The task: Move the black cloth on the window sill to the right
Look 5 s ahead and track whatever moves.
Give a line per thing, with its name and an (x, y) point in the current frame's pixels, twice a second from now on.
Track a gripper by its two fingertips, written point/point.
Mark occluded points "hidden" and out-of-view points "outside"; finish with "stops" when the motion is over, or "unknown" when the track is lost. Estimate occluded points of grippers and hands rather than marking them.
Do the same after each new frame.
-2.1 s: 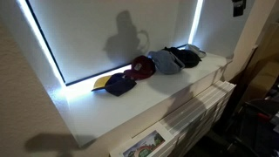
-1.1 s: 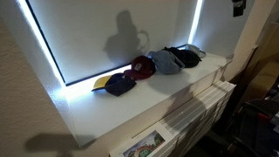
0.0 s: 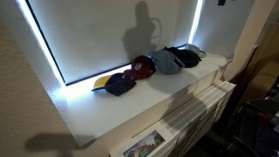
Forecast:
gripper: (232, 1)/(221, 6) (236, 4)/(223, 5) (234, 11)/(226, 15) (231, 21)/(219, 28) (231, 23)/(216, 28) (233, 28)/(218, 27) (230, 28)/(217, 28) (230, 28)/(216, 28) (213, 32)/(201, 29) (204, 46)/(192, 44) (203, 47)/(191, 45)

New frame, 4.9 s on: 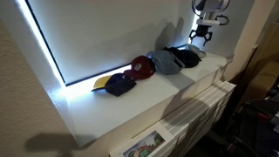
gripper: (203, 46)/(192, 44) (200, 55)/(189, 53) (201, 57)/(189, 55) (198, 60)/(192, 59) (193, 48)/(192, 48) (188, 37)/(187, 37) (193, 42)/(185, 43) (198, 48)/(186, 49) (198, 50)/(187, 50) (201, 56)/(189, 58) (201, 58)/(189, 60)

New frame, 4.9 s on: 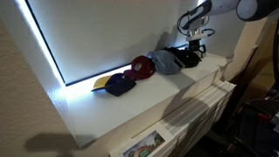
black cloth: (184, 57) (184, 57) (184, 57) (184, 57) (184, 56) (185, 50) (187, 38) (175, 33) (162, 28) (151, 26) (150, 39)
gripper: (201, 59)/(190, 61) (200, 58)/(188, 59) (198, 59)/(190, 60) (195, 60)/(193, 60) (192, 58)/(192, 58) (190, 34)/(190, 34) (193, 5)/(193, 5) outside outside outside outside

